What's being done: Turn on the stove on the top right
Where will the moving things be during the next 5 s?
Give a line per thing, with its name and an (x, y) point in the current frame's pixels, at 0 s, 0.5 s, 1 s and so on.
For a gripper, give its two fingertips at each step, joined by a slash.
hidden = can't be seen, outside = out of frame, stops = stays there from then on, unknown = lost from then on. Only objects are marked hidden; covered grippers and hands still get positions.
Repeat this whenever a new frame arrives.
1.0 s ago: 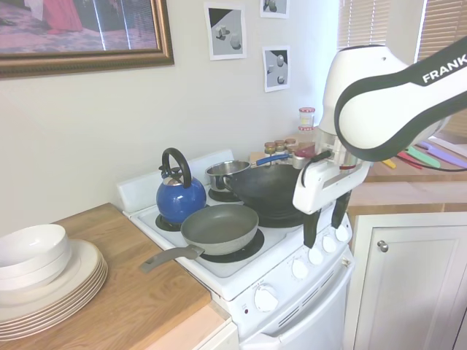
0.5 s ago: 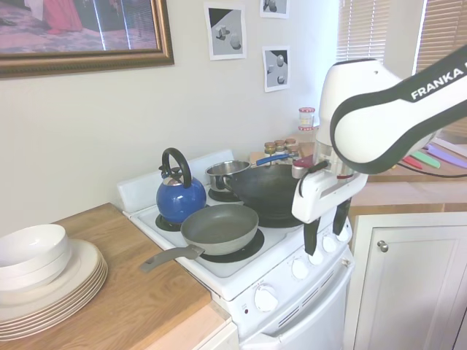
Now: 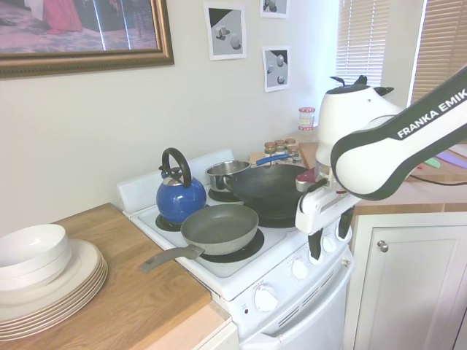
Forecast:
gripper: (341, 237)/(318, 254) (349, 231)/(327, 246) (350, 232)/(329, 247) (342, 232)/(330, 241) (334, 231)/(330, 234) (335, 237)/(335, 237) (336, 237)/(336, 237) (334, 237)/(334, 237) (330, 237)/(330, 237) (328, 240)/(328, 240) (328, 243)/(328, 243)

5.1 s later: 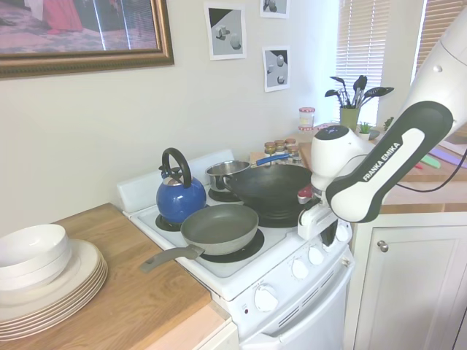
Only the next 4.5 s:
gripper: (327, 243)/(327, 243) (326, 245)/(326, 245) (327, 247)/(327, 247) (328, 249)/(328, 249) (330, 252)/(330, 252) (330, 255)/(330, 255) (328, 255)/(328, 255) (327, 256)/(327, 256) (333, 260)/(333, 260) (339, 257)/(331, 263)

